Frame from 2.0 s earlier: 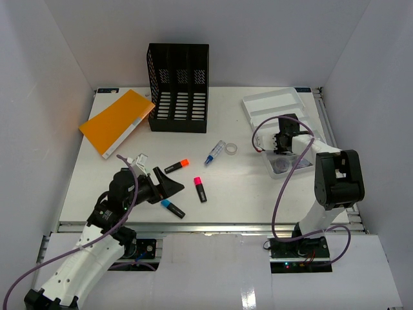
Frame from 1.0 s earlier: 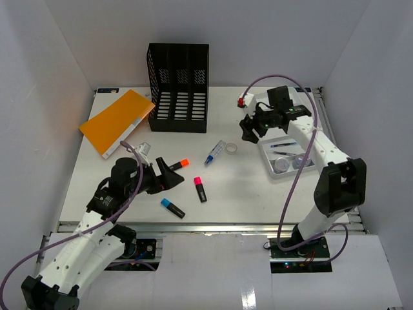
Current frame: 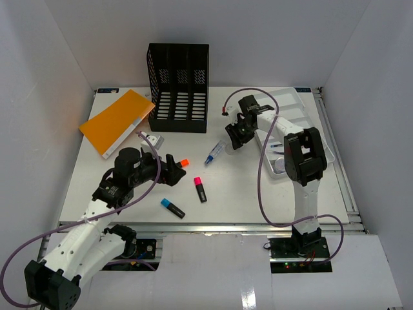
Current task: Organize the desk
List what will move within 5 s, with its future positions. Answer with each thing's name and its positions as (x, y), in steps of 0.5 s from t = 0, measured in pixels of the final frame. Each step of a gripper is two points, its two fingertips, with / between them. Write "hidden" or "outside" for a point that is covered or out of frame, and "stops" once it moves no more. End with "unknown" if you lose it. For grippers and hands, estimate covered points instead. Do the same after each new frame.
clear tape roll: (231, 149) (234, 149) (248, 131) (266, 127) (271, 129) (271, 130) hidden hidden (271, 130) stops
robot's right gripper: (234, 149)/(239, 145) (236, 148)/(238, 147) (248, 133)/(249, 132) (277, 126)/(278, 126) (275, 127)/(280, 125) (254, 127)/(260, 120) (223, 157)/(218, 137) (222, 160)/(209, 144) (222, 164)/(209, 149) (221, 162)/(213, 153) (220, 160)/(216, 154)

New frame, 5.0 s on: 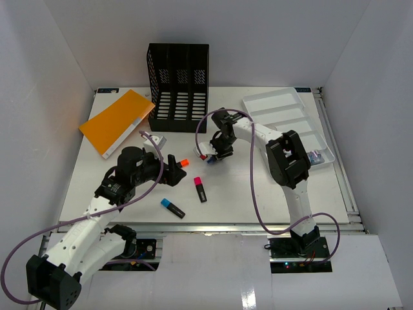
clear glue bottle with blue cap: (218, 154) (225, 146) (261, 121) (266, 113) hidden hidden hidden hidden hidden (268, 114) (268, 114)
robot's left gripper: (169, 166)/(186, 172) (168, 165)/(185, 172) (168, 165)/(185, 171) (168, 165)/(185, 172) (168, 166)/(185, 172) (168, 166)/(185, 172) (168, 166)/(185, 172) (168, 166)/(185, 172) (169, 167)/(185, 172) (171, 175)/(187, 176) (168, 164)/(180, 171)
robot's right gripper: (220, 160)/(216, 154) (224, 153)/(221, 146) (261, 123)/(262, 116) (264, 114)/(266, 107) (266, 114)/(268, 107) (267, 115)/(269, 108) (268, 114)/(269, 107) (268, 118)/(270, 108) (263, 110)/(269, 96) (245, 150)/(251, 135) (244, 164)/(246, 146)

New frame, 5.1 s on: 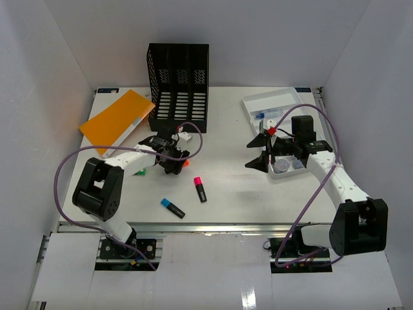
orange-capped highlighter: (177, 167) (179, 167) (187, 165) (201, 170) (206, 173) (208, 173) (227, 161) (254, 128) hidden hidden hidden
robot's left gripper: (169, 164)/(180, 171) (174, 165)/(179, 169) (183, 164)/(187, 167) (203, 173)/(206, 174) (206, 175)/(208, 176) (206, 174)/(210, 175) (185, 147)/(197, 151) (163, 158)/(179, 164) (154, 155)/(172, 161) (155, 156)/(173, 161) (167, 167)/(180, 166)
robot's right gripper: (244, 164)/(246, 146) (245, 166)/(246, 149) (243, 188)/(238, 167) (222, 183)/(214, 167) (213, 178)/(207, 168) (211, 174)/(209, 170) (228, 162)/(227, 159) (254, 115)/(255, 111) (268, 100)/(268, 96) (267, 106)/(267, 97) (264, 107)/(269, 90)

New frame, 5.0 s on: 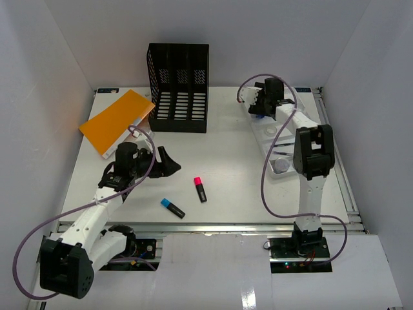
pink-capped highlighter: (200, 189) (200, 189) (199, 189) (199, 189) (210, 190) (226, 192) (231, 199) (232, 198) (235, 193) (247, 146) hidden
robot's left gripper: (167, 167)/(180, 166) (184, 186)/(200, 183) (191, 193)/(203, 190) (196, 191)/(201, 190) (206, 191)/(212, 192) (224, 195)/(228, 197) (229, 200)/(232, 202) (231, 199)/(233, 201) (214, 176)/(220, 178) (179, 158)/(193, 163) (157, 165)/(176, 169)
robot's right gripper: (264, 107)/(269, 90) (240, 149)/(247, 135) (247, 154)/(254, 141) (248, 157)/(255, 144) (246, 167)/(248, 149) (242, 205)/(234, 186) (240, 202)/(232, 184) (234, 199)/(232, 195) (235, 196)/(233, 192) (249, 135)/(251, 131) (263, 98)/(265, 95)

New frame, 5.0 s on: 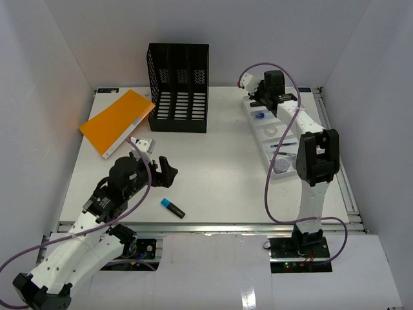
blue-capped highlighter: (173, 208) (173, 208) (173, 208) (173, 208) (173, 208) (174, 209) (178, 208) (182, 206) (185, 203) (186, 203) (190, 203)
robot's left gripper: (158, 165)/(177, 169) (156, 165)/(175, 169) (163, 174)/(180, 174) (161, 199)/(174, 188) (160, 209)/(175, 198) (166, 207)/(177, 199) (170, 205)/(178, 200) (178, 201)/(183, 198) (181, 198)/(188, 195) (180, 198)/(190, 195) (179, 198)/(186, 198)
robot's right gripper: (263, 97)/(265, 94) (262, 107)/(263, 104) (262, 105)/(265, 90) (249, 116)/(257, 101) (236, 160)/(241, 147) (240, 161)/(244, 147) (240, 162)/(245, 147) stops

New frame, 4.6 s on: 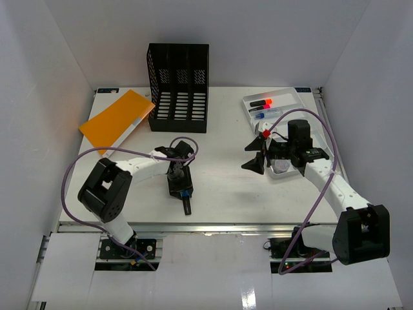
blue-capped highlighter: (186, 203) (191, 203) (196, 204) (216, 199) (225, 199) (226, 202) (228, 203) (236, 179) (260, 130) (282, 102) (281, 98)
robot's left gripper: (180, 198)/(190, 196) (179, 198)/(186, 198) (190, 199)/(197, 198) (214, 194)/(220, 193) (227, 193)/(232, 192) (227, 197)/(233, 197) (225, 195)/(237, 194) (200, 158)/(216, 156) (149, 162)/(169, 158) (138, 172)/(157, 165) (138, 173)/(155, 164)
robot's right gripper: (241, 165)/(244, 149) (241, 165)/(244, 149) (239, 190)/(234, 167) (236, 217)/(225, 202) (230, 213)/(220, 202) (226, 205)/(223, 202) (226, 208)/(224, 205) (228, 195)/(227, 192) (257, 113)/(259, 112) (280, 94)/(282, 95) (283, 93)/(284, 95)

